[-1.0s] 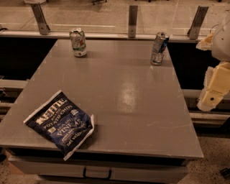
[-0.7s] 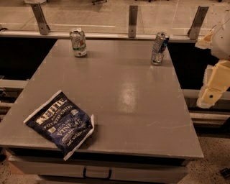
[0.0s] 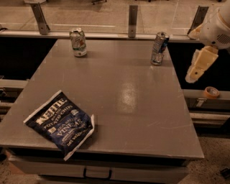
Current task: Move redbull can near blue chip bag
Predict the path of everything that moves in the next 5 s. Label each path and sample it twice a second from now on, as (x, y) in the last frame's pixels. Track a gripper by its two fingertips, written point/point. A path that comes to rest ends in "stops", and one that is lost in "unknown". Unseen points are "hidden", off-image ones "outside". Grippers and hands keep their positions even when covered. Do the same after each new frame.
Red Bull can: (159, 49) (159, 49) (159, 49) (159, 49) (159, 49) (159, 48) (160, 43) (156, 42) (146, 41) (127, 38) (117, 46)
robot gripper with yellow fingers: (189, 80)/(189, 36) (177, 66)/(186, 30) (167, 57)/(182, 28) (159, 55)/(175, 31) (153, 54)/(168, 34) (153, 48)/(161, 39) (156, 40)/(161, 33) (153, 39)/(157, 32) (143, 37)/(147, 31) (124, 35)/(129, 27) (113, 42)/(118, 34)

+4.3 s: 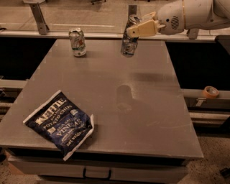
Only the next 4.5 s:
Red Bull can: (131, 36) (120, 43) (110, 51) (96, 61) (87, 73) (80, 85) (81, 89) (84, 90) (88, 91) (88, 91)
robot gripper with yellow fingers: (128, 32)/(132, 24) (117, 40)/(121, 31) (106, 47)/(110, 39) (92, 57)/(96, 48) (82, 71)/(85, 61) (74, 83)/(78, 72) (74, 91)/(79, 72) (79, 97)/(86, 67) (84, 103)/(92, 62) (114, 79)/(124, 37)

